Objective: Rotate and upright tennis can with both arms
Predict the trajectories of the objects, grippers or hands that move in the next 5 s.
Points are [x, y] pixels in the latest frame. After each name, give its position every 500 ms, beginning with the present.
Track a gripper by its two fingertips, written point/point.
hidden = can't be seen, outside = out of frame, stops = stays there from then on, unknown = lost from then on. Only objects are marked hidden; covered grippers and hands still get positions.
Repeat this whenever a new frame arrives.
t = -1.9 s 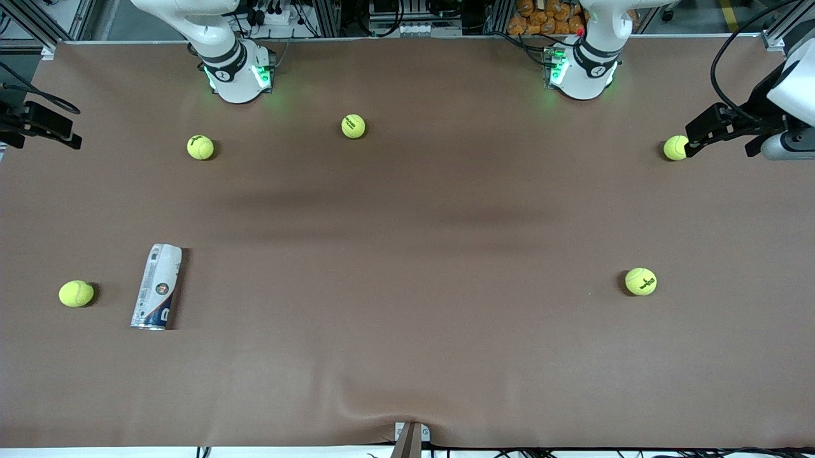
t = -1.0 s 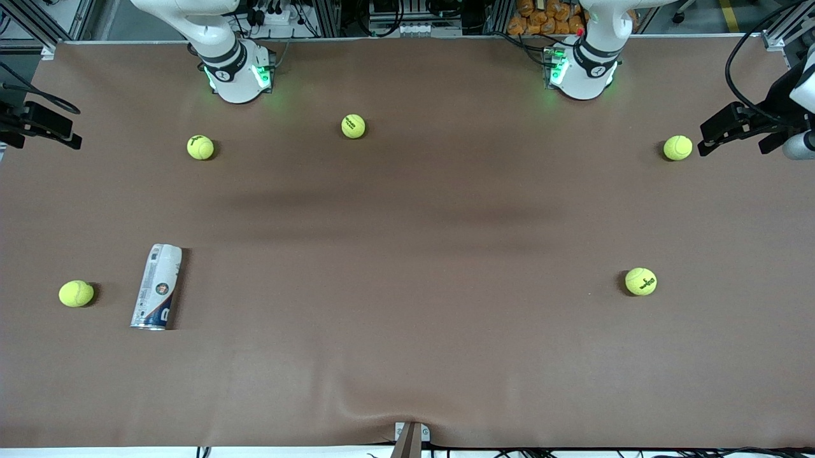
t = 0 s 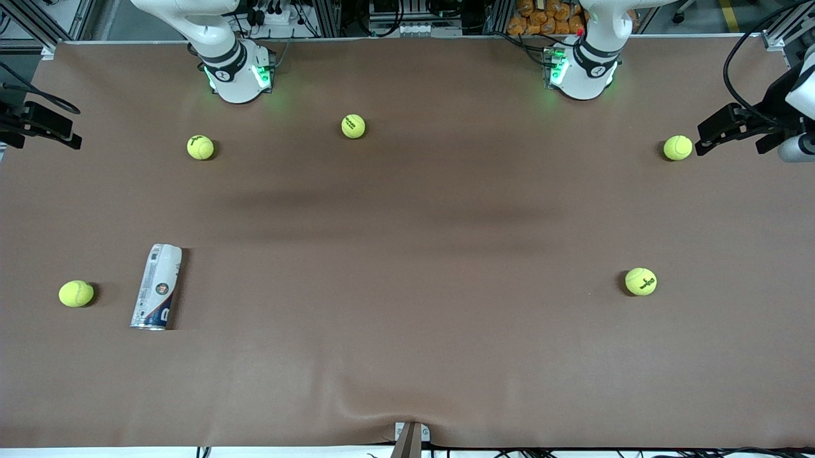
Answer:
robot's left gripper: [699, 151]/[755, 149] [692, 149]/[747, 147] [676, 146]/[731, 146] [682, 147]/[738, 147] [707, 147]/[763, 143] [700, 152]/[756, 148] [694, 154]/[749, 150] [689, 161]/[742, 157] stops
robot's right gripper: [25, 143]/[78, 144] [25, 143]/[78, 144] [25, 143]/[78, 144] [29, 145]/[81, 145] [39, 183]/[76, 190] [95, 232]/[127, 239] [120, 267]/[154, 265] [135, 272]/[167, 268] [141, 278]/[173, 273] [143, 283]/[173, 276] [146, 282]/[170, 277]

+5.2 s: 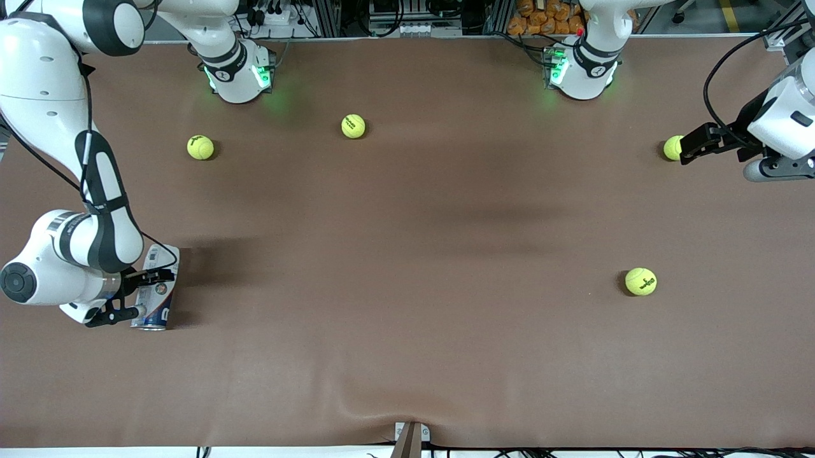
white and blue tennis can: [155, 288] [153, 291] [141, 298] [127, 303] [176, 307] [288, 296] [365, 262] [388, 252] [391, 255] stops
robot's left gripper: [684, 161]/[736, 157] [682, 168]/[734, 165] [682, 169]/[734, 165] [681, 169]/[733, 166] [681, 169]/[732, 166] [680, 170]/[731, 166] [678, 170]/[730, 167] [670, 173]/[716, 170] [642, 183]/[678, 180] [608, 196]/[633, 193] [580, 224]/[593, 215]
robot's right gripper: [146, 282]/[170, 277] [146, 286]/[171, 280] [134, 294]/[160, 286] [102, 297]/[132, 282] [159, 311]/[187, 289] [272, 296]/[292, 266] [342, 272]/[353, 243] [381, 260]/[381, 234] [375, 261]/[373, 230] [377, 262]/[374, 230] [378, 254]/[377, 221]

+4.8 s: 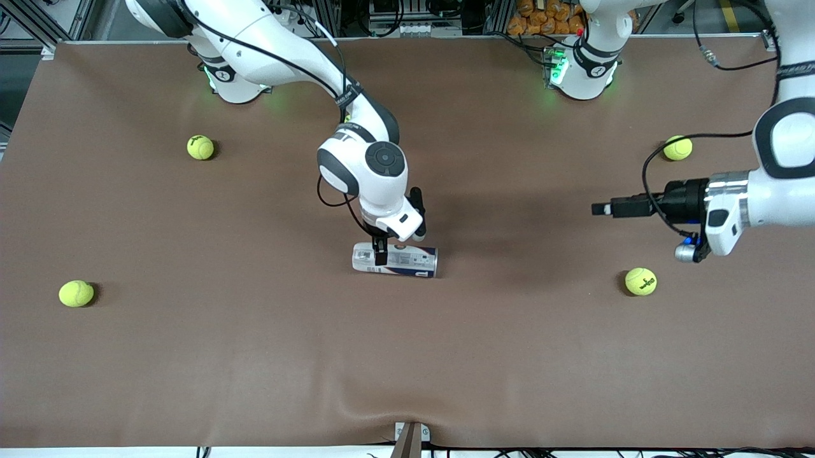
robot's left gripper: [592, 211]/[609, 204] [562, 236]/[567, 227] [550, 248]/[546, 243] [536, 251]/[529, 248] [514, 251]/[508, 247] [492, 255]/[491, 253] [477, 257]/[477, 256] [459, 264]/[459, 263] [448, 262]/[449, 261] [441, 261]/[442, 260] [436, 262]/[438, 261]
robot's right gripper: [379, 260]/[376, 228] [330, 273]/[343, 238] [243, 303]/[280, 281] [188, 314]/[232, 305] [97, 280]/[148, 277] [50, 182]/[109, 181] [65, 148]/[116, 148] [39, 133]/[89, 137] [22, 147]/[73, 151] [13, 156]/[64, 158] [3, 153]/[56, 155]

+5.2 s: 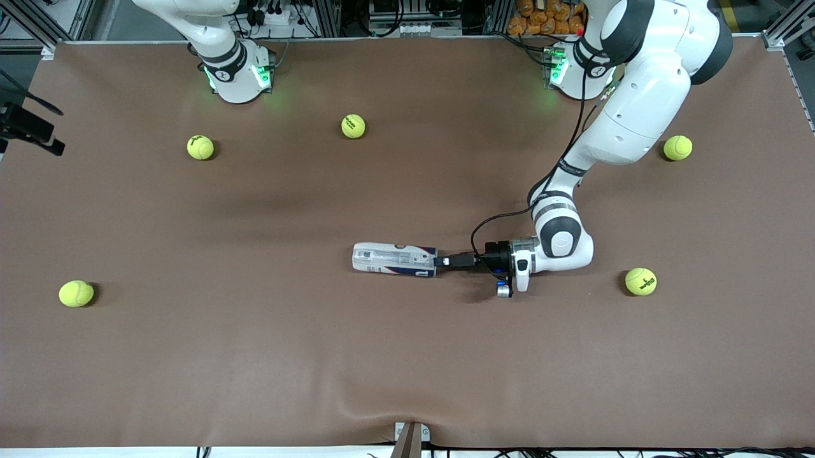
white and blue tennis can: [395, 260] [395, 260] [395, 260] [395, 260] [395, 261] [398, 266] [405, 274] [421, 274] [432, 254] [436, 235] [436, 225]
robot's left gripper: [434, 263]/[436, 261] [427, 266]/[429, 264] [421, 265]/[423, 263] [416, 262]/[418, 261] [411, 264]/[412, 263] [415, 270]/[415, 270] [422, 279]/[422, 279] [447, 279]/[447, 279] [455, 262]/[455, 262] [456, 246]/[456, 245] [448, 235]/[448, 235]

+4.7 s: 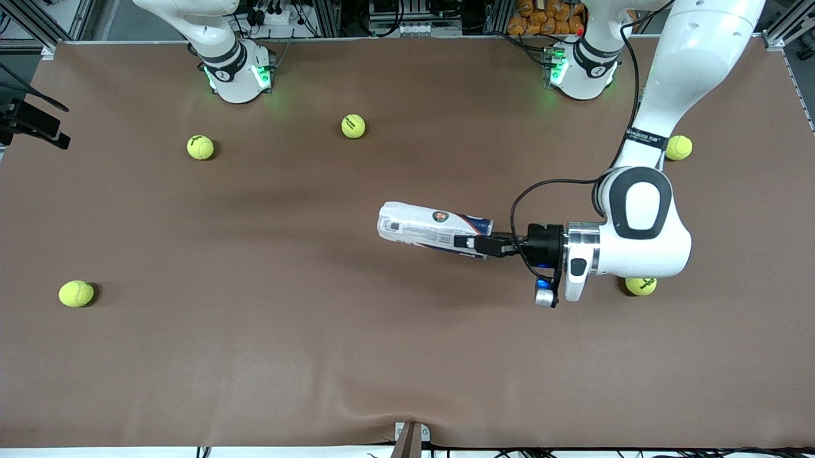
white and blue tennis can: [436, 230] [437, 221] [433, 211] [425, 208] [415, 204] [404, 205] stops
robot's left gripper: [454, 241]/[454, 241] [447, 231]/[448, 231] [429, 215]/[430, 215] [423, 214]/[424, 214] [405, 206]/[406, 206] [391, 206]/[391, 206] [378, 209]/[396, 205] [377, 196]/[419, 185] [501, 179]/[546, 155] [627, 159]/[677, 134] [716, 159]/[771, 147]

